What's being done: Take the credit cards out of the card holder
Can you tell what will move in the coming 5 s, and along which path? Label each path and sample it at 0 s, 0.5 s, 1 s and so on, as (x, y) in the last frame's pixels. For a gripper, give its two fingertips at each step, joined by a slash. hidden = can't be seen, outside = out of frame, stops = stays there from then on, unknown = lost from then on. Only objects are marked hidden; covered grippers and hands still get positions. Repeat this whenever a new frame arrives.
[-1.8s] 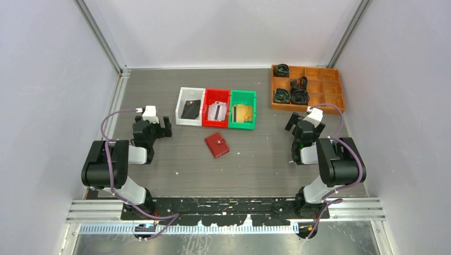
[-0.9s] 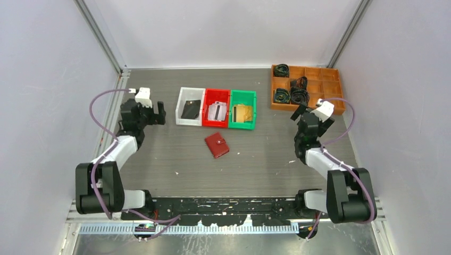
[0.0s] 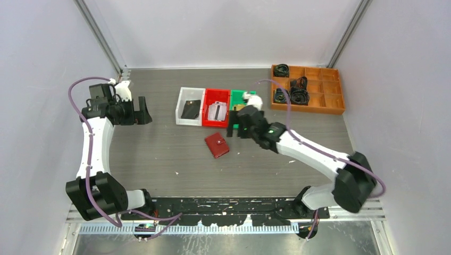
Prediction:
red card holder: (217, 144) (217, 144) (217, 144) (215, 146) (198, 135) (181, 122) (175, 118) (171, 121) (169, 126) (171, 127) (172, 127)
robot's left gripper: (131, 120)/(151, 119) (132, 125)/(152, 126) (134, 121)/(154, 122) (137, 120)/(156, 120) (144, 123)/(160, 119) (156, 127)/(168, 122) (163, 126)/(171, 121) (164, 123)/(172, 117) (165, 121)/(168, 120) (170, 122)/(171, 121) (170, 121)/(171, 120)
robot's right gripper: (228, 130)/(248, 129) (209, 148)/(228, 142) (209, 151)/(227, 145) (209, 150)/(222, 146) (197, 150)/(210, 145) (174, 128)/(188, 124) (170, 127)/(184, 124) (165, 130)/(179, 126) (159, 131)/(178, 126) (171, 129)/(179, 127) (175, 132)/(176, 133)

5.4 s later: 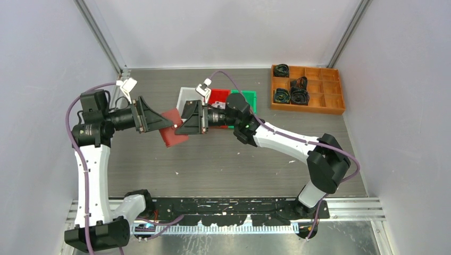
red card holder: (173, 127) (171, 114) (170, 112) (168, 111) (165, 118) (167, 121) (168, 123) (168, 123) (168, 122) (169, 122) (172, 122)
robot's left gripper: (169, 123)/(173, 122) (172, 129)/(173, 128) (171, 126)/(173, 125) (170, 123)/(171, 123) (164, 128)/(168, 129) (166, 131)/(170, 132) stops
robot's right gripper: (176, 131)/(177, 131) (175, 118)/(176, 118) (173, 119)/(174, 120) (170, 117)/(178, 119) (168, 116)/(181, 115) (174, 123)/(183, 123) (172, 124)/(181, 124) (174, 123)/(179, 122) (175, 122)/(176, 122) (180, 122)/(180, 122) (190, 124)/(205, 124)

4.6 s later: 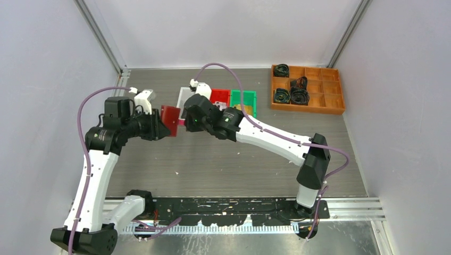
red card holder: (170, 121) (173, 122) (177, 127) (179, 128) (181, 130) (189, 145) (198, 157) (184, 164) (182, 163) (185, 165) (180, 170)
robot's left gripper: (165, 130)/(170, 131) (168, 132)/(172, 133) (173, 137)/(176, 138) (176, 137)/(179, 139) (178, 138)/(180, 140) (173, 139)/(183, 143) (168, 144)/(177, 158) (171, 141)/(179, 158) (177, 150)/(180, 169) (175, 138)/(182, 161) (180, 152)/(181, 163)
robot's right gripper: (186, 122)/(187, 122) (192, 122)/(209, 123) (186, 128)/(195, 127) (187, 133)/(193, 132) (193, 137)/(193, 137) (192, 142)/(193, 142) (191, 149)/(191, 149) (184, 162)/(185, 161) (181, 161)/(181, 161) (175, 166)/(175, 165) (171, 167)/(171, 166)

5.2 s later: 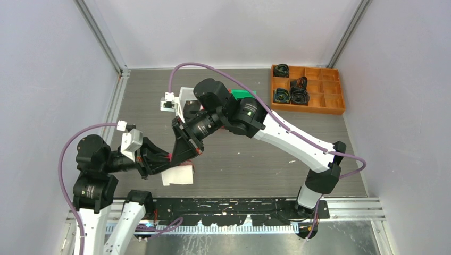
red card holder: (178, 171) (176, 164) (178, 148) (177, 144) (176, 144) (177, 143) (180, 145) (182, 143) (181, 144) (180, 156) (180, 160)
robot's left gripper: (180, 157)/(180, 160) (178, 155)/(179, 157) (178, 135)/(179, 136) (178, 127)/(178, 128) (178, 127)/(178, 128) (178, 128)/(178, 129) (175, 123)/(178, 130) (173, 135)/(176, 146) (173, 140)/(174, 141) (177, 153)/(177, 154) (177, 157)/(178, 158)
robot's right gripper: (171, 165)/(171, 164) (181, 154)/(183, 139) (203, 167)/(207, 149) (192, 155)/(196, 136) (187, 151)/(189, 131) (178, 145)/(178, 133) (178, 141)/(178, 140) (185, 137)/(185, 136) (182, 136)/(182, 135) (182, 149)/(182, 140) (186, 162)/(185, 151)

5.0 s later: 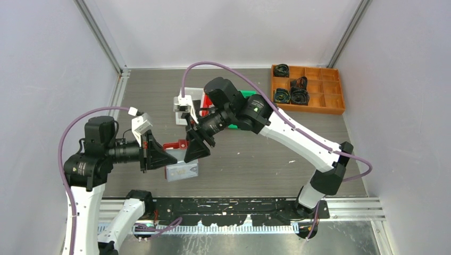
red card holder: (180, 160) (180, 158) (180, 140) (182, 139) (183, 139) (183, 144) (181, 138) (186, 134) (187, 135) (187, 137) (183, 136)
robot's left gripper: (177, 157)/(178, 158) (176, 154)/(179, 167) (179, 151)/(182, 162) (179, 150)/(180, 153) (177, 149)/(179, 153) (175, 154)/(177, 158) (178, 150)/(180, 156) (178, 147)/(179, 150) (177, 143)/(178, 146) (177, 138)/(178, 140) (176, 135)/(177, 136)
robot's right gripper: (185, 161)/(184, 151) (180, 157)/(180, 156) (184, 135)/(184, 134) (187, 132)/(187, 131) (184, 137)/(184, 131) (186, 145)/(186, 144) (187, 138)/(188, 137) (192, 135)/(192, 135) (193, 138)/(193, 138) (193, 141)/(193, 140) (195, 142)/(194, 136)

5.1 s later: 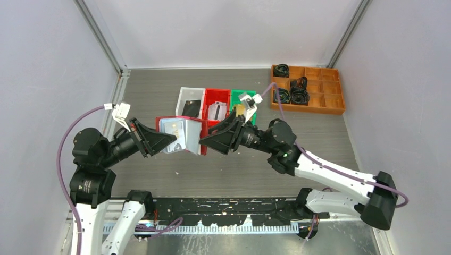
robot's left gripper: (173, 133)/(175, 134) (170, 135)/(174, 137) (174, 137)/(176, 138) (179, 137)/(180, 139) (178, 134)/(179, 136) (179, 134)/(180, 135) (180, 137)/(181, 139) stops
robot's right gripper: (200, 138)/(201, 131) (197, 119)/(200, 114) (181, 151)/(184, 148) (186, 147)/(188, 144) (184, 142)/(185, 140) (184, 142)/(185, 141) (185, 143)/(185, 143) (190, 145)/(190, 145) (192, 147)/(192, 145) (188, 140)/(188, 139) (190, 141)/(190, 141)

